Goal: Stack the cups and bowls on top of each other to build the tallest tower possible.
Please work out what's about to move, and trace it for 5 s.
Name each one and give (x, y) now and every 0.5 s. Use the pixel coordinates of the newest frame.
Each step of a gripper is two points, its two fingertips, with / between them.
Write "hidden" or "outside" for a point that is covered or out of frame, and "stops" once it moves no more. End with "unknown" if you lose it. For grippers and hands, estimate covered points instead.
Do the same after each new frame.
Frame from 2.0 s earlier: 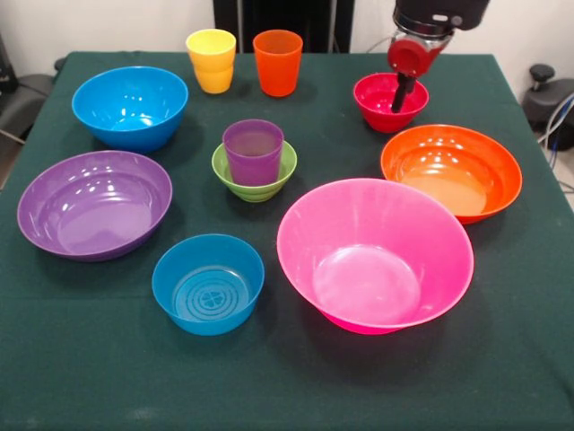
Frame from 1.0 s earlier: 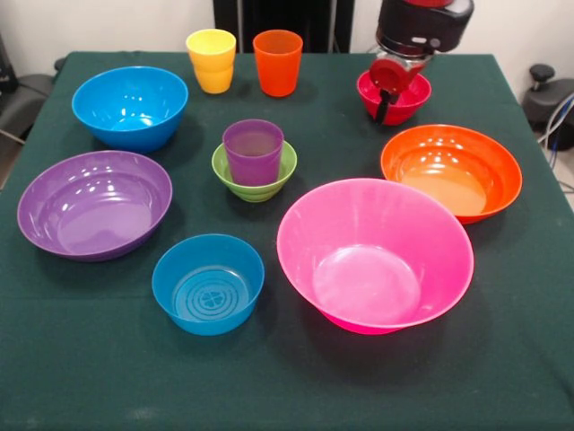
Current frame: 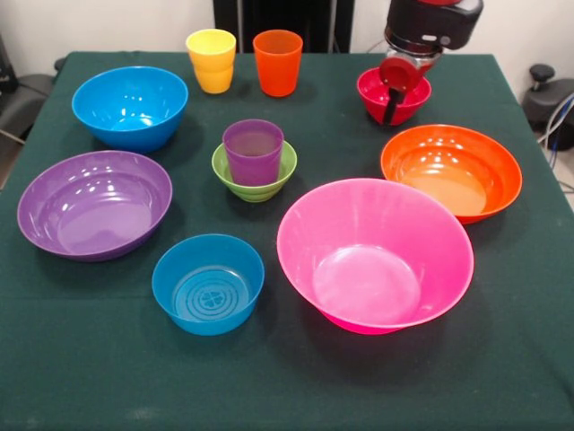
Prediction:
small red bowl: (394, 95) (395, 94) (404, 92) (404, 90) (409, 75) (402, 55) (367, 54) (324, 50) (307, 53) (276, 58) (240, 67)
robot gripper: (386, 122)/(398, 102) (399, 115)/(403, 105) (398, 113)/(401, 107) (395, 103)/(398, 97) (399, 71)/(401, 66) (392, 48)/(394, 43) (356, 44)/(358, 39) (309, 41)/(311, 37) (292, 45)/(294, 40) (263, 53)/(265, 48) (232, 65)/(234, 59)

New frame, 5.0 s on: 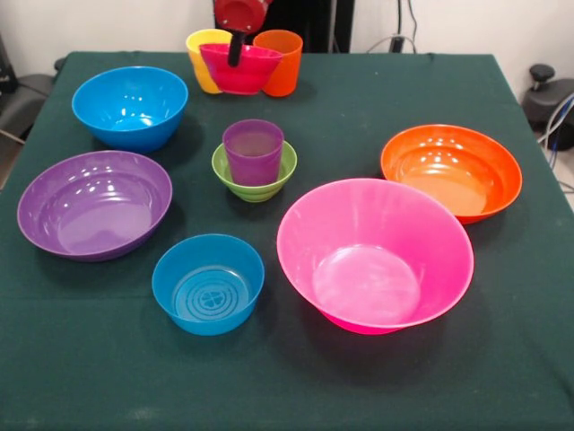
small red bowl: (240, 67) (239, 76) (248, 87) (249, 93) (242, 100) (232, 94) (235, 104) (240, 105) (246, 107) (249, 106) (252, 105)
robot gripper: (232, 65)/(234, 59) (231, 74)/(233, 68) (244, 84)/(246, 78) (246, 90)/(248, 84) (240, 101)/(241, 94) (239, 124)/(239, 116) (243, 125)/(243, 117) (247, 125)/(247, 117) (252, 124)/(252, 116) (256, 123)/(256, 115) (260, 122)/(259, 114)

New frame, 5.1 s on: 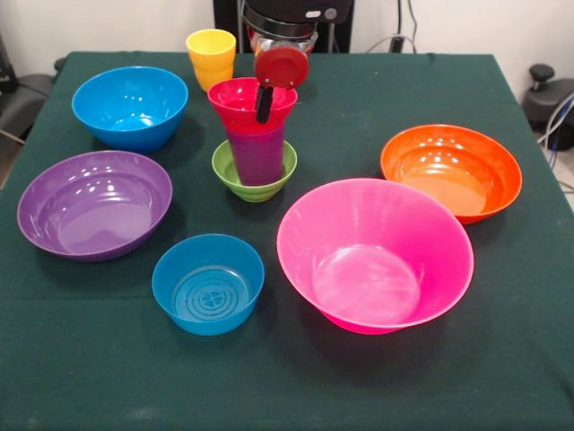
small red bowl: (252, 105) (254, 105) (254, 105) (255, 105) (257, 110) (257, 117) stops
robot gripper: (261, 122)/(260, 114) (262, 122)/(261, 114) (263, 122)/(262, 114) (264, 122)/(263, 114) (263, 120)/(262, 112) (260, 118)/(259, 110) (262, 119)/(262, 112) (262, 121)/(261, 113) (258, 126)/(255, 111) (257, 134)/(252, 106) (259, 135)/(254, 108)

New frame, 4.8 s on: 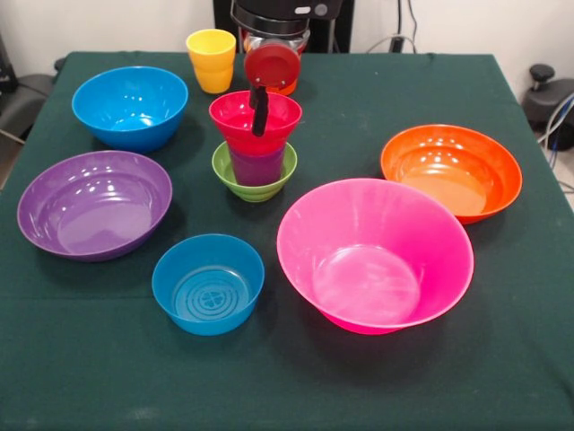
robot gripper: (257, 135)/(253, 107) (261, 136)/(257, 109) (269, 136)/(264, 109) (271, 111)/(265, 86) (274, 79)/(268, 58) (251, 75)/(248, 52) (244, 75)/(239, 53) (275, 73)/(265, 51) (325, 66)/(309, 45) (323, 63)/(308, 40) (304, 63)/(292, 40)

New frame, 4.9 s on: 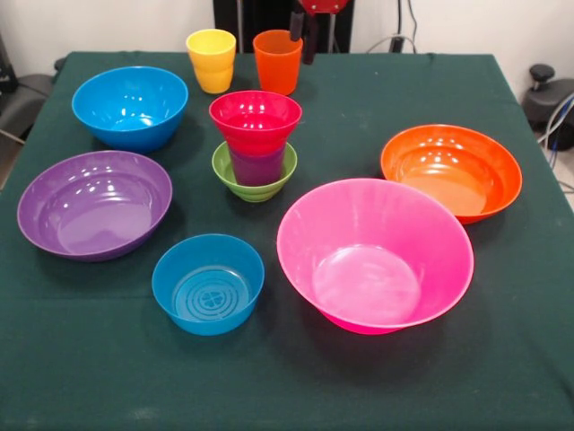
robot gripper: (307, 63)/(294, 40) (295, 64)/(284, 40) (291, 56)/(281, 34) (273, 52)/(264, 31) (272, 57)/(263, 35) (283, 64)/(272, 43) (312, 61)/(299, 39) (315, 53)/(306, 31) (305, 44)/(300, 22) (286, 41)/(286, 19) (272, 43)/(275, 22)

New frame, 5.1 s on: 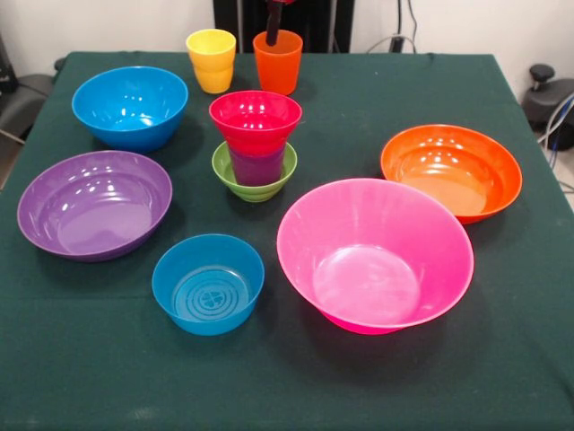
robot gripper: (270, 44)/(273, 22) (252, 45)/(256, 23) (211, 55)/(217, 33) (201, 63)/(205, 41) (222, 74)/(215, 52) (240, 75)/(232, 58) (249, 75)/(243, 64) (247, 82)/(243, 73) (244, 92)/(242, 82) (241, 94)/(237, 84) (238, 89)/(231, 82)

